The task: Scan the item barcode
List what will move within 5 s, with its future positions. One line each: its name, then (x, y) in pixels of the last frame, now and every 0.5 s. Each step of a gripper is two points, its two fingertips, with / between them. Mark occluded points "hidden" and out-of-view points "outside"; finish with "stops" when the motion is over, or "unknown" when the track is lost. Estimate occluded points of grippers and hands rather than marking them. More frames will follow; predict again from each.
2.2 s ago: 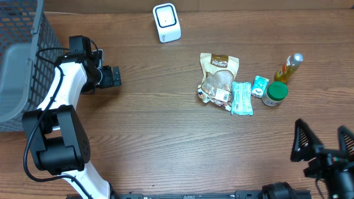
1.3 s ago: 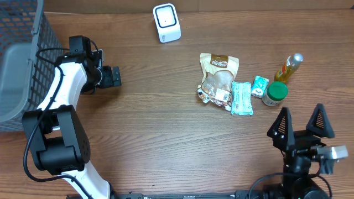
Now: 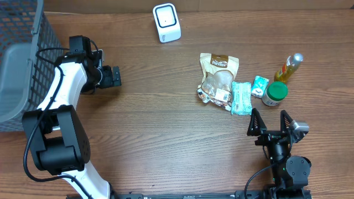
robot's left gripper: (96, 86)/(120, 81) (96, 86)/(120, 81) (96, 86)/(120, 81) (96, 86)/(120, 81) (96, 86)/(120, 81) (100, 85)/(123, 81) (116, 63)/(144, 65) (109, 55)/(141, 60) (107, 74)/(139, 79) (115, 139)/(141, 143) (115, 147)/(141, 151)

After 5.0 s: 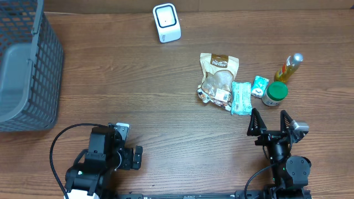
robot's left gripper: (115, 147)/(141, 151) (116, 129)/(142, 134) (121, 131)/(146, 136) (124, 129)/(149, 135) (124, 123)/(148, 131) (119, 117)/(145, 126) (104, 114)/(133, 119) (90, 116)/(120, 117) (95, 115)/(126, 117) (93, 116)/(124, 117) (90, 117)/(120, 116)

